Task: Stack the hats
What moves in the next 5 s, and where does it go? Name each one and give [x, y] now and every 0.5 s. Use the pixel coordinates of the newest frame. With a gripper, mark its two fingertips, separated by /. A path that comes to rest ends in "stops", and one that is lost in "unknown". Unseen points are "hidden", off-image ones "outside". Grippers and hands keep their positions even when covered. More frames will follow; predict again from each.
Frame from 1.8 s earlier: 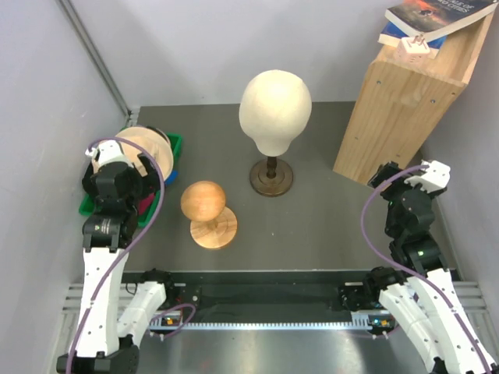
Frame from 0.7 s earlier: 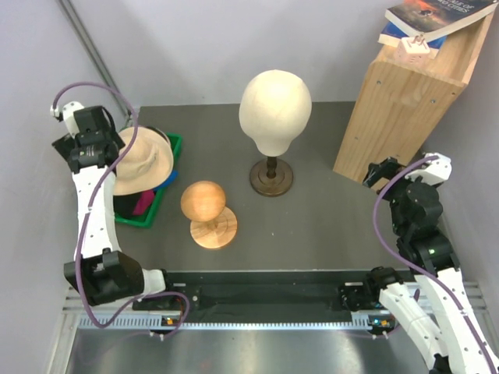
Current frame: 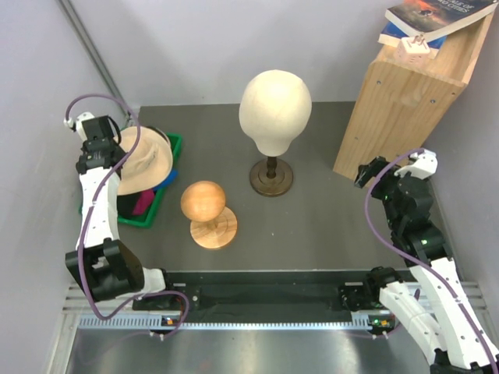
beige bucket hat: [136, 160] [151, 117] [182, 79] [256, 66] [303, 87] [280, 103] [278, 107] stops
robot's left gripper: [114, 160]/[114, 160] [120, 109]/[120, 109] [182, 38]/[182, 38] [261, 16]/[261, 16] [277, 33]/[277, 33] [274, 64]/[274, 64] [247, 84]/[272, 81] [220, 94]/[245, 88] [222, 108]/[245, 101] [221, 107]/[243, 99] [213, 107]/[236, 99]
robot's right gripper: [361, 166]/[389, 175] [359, 166]/[388, 175] [360, 170]/[389, 180] [359, 177]/[387, 187] [359, 177]/[387, 187] [358, 178]/[385, 188] [351, 176]/[378, 184] [335, 140]/[355, 147] [319, 118]/[331, 125] [320, 115]/[322, 116] [322, 120]/[322, 120]

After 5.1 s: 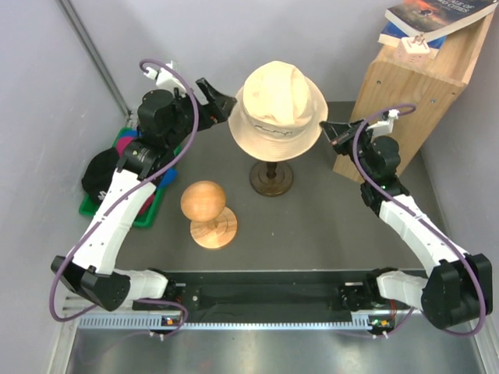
black baseball cap: [109, 181] [109, 181] [109, 181] [109, 181] [109, 181] [105, 183] [103, 183] [97, 179] [95, 172] [90, 155] [101, 147]
robot's left gripper: [211, 108]/[234, 99] [205, 110]/[228, 102] [152, 130]/[182, 120] [101, 195]/[129, 181] [112, 199]/[138, 184] [120, 201]/[134, 194] [113, 201]/[113, 201] [92, 194]/[92, 194] [91, 178]/[91, 178] [89, 158]/[89, 158] [125, 161]/[125, 161]
robot's right gripper: [322, 123]/[322, 123] [321, 129]/[321, 129] [327, 131]/[342, 141] [340, 152]/[358, 160] [339, 157]/[359, 165] [335, 158]/[356, 166] [335, 158]/[356, 166] [333, 159]/[354, 167] [330, 159]/[351, 167] [330, 159]/[351, 166] [332, 157]/[354, 163]

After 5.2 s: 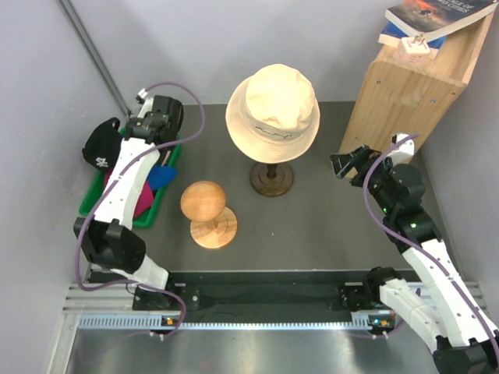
black baseball cap: [107, 146] [134, 148] [153, 144] [172, 140] [186, 142] [183, 161] [177, 155] [190, 191] [212, 208] [215, 209] [211, 213]
robot's left gripper: [124, 154]/[124, 154] [121, 148]/[121, 148] [142, 148]/[142, 148] [156, 156]/[156, 156] [158, 161]/[158, 161] [151, 165]/[167, 159] [111, 153]/[146, 140] [112, 157]/[147, 144] [133, 177]/[165, 168] [165, 197]/[192, 189] [168, 190]/[195, 181]
robot's right gripper: [331, 155]/[352, 160] [298, 151]/[319, 147] [210, 167]/[236, 145] [155, 198]/[176, 167] [162, 192]/[175, 171] [178, 181]/[178, 181] [197, 163]/[197, 163] [215, 209]/[215, 209] [240, 209]/[240, 209] [240, 208]/[255, 211] [248, 213]/[271, 217]

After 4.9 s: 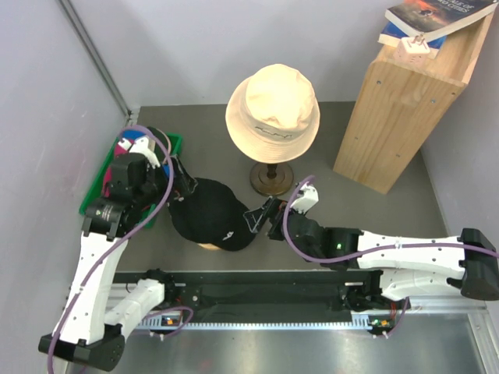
pink baseball cap: [128, 189] [128, 189] [128, 189] [127, 189] [125, 189] [132, 179] [162, 153] [176, 162] [180, 182] [180, 197] [185, 196]
robot's left gripper: [168, 190]/[195, 182] [139, 171]/[170, 162] [120, 181]/[148, 169] [117, 181]/[133, 172] [121, 177]/[121, 177] [112, 156]/[112, 156] [161, 134]/[161, 134] [173, 142]/[173, 142] [178, 161]/[178, 161] [179, 173]/[179, 173] [183, 179]/[183, 179]
robot's right gripper: [247, 213]/[270, 217] [258, 204]/[284, 207] [275, 176]/[302, 180] [289, 157]/[316, 160] [290, 155]/[316, 156] [283, 138]/[307, 137] [252, 137]/[275, 136] [235, 135]/[250, 141] [218, 165]/[226, 179] [214, 160]/[218, 177] [212, 171]/[212, 173]

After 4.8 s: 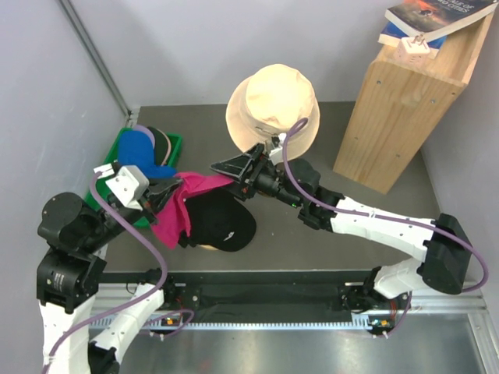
black baseball cap: [211, 213] [211, 213] [211, 213] [211, 213] [214, 219] [214, 221] [213, 222] stops
pink baseball cap: [181, 202] [190, 190] [196, 184] [174, 197] [195, 203] [207, 205] [214, 206] [216, 208] stops
robot's left gripper: [183, 177]/[183, 177] [172, 174]/[186, 188] [119, 132]/[159, 140] [110, 128]/[149, 122] [115, 133]/[153, 127] [139, 153]/[173, 149] [143, 178]/[175, 172] [146, 209]/[174, 197] [147, 210]/[173, 195] [119, 171]/[151, 159] [109, 171]/[133, 156]
robot's right gripper: [211, 167]/[214, 180] [215, 168]/[215, 168] [228, 173]/[228, 173] [195, 187]/[195, 187] [224, 196]/[224, 196] [240, 194]/[240, 194] [247, 200]/[247, 200] [250, 204]/[250, 204] [259, 215]/[279, 219] [284, 194]/[306, 200] [300, 170]/[322, 178]

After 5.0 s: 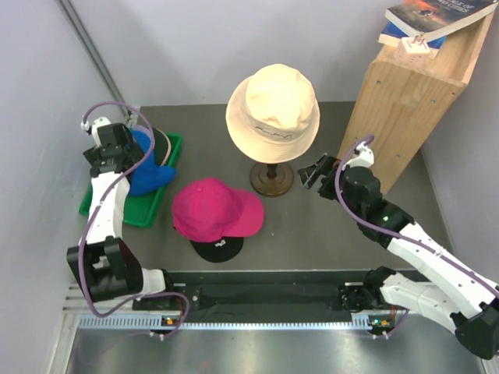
blue baseball cap: [141, 164] [141, 164] [141, 165] [140, 177] [143, 190] [137, 186] [130, 163] [165, 157] [191, 161] [198, 183] [201, 199]
lavender baseball cap: [141, 145] [141, 145] [140, 150] hidden [147, 189] [144, 191] [139, 195] stops
dark green cap with tan trim: [154, 148] [154, 148] [154, 156] [153, 176] [157, 188] stops
robot's left gripper: [109, 171]/[133, 156] [126, 179]/[137, 172] [132, 171]/[132, 171] [120, 163]/[120, 163] [128, 176]/[134, 174] [124, 170]/[124, 170] [111, 129]/[111, 129] [159, 103]/[159, 103] [186, 126]/[186, 126] [194, 146]/[194, 146] [201, 163]/[201, 163]
robot's right gripper: [300, 170]/[322, 178] [304, 165]/[325, 174] [306, 163]/[326, 171] [298, 152]/[318, 158] [297, 156]/[315, 162] [297, 159]/[315, 164] [297, 159]/[314, 164] [291, 142]/[302, 148] [267, 146]/[271, 157] [245, 150]/[246, 162] [233, 153]/[231, 163]

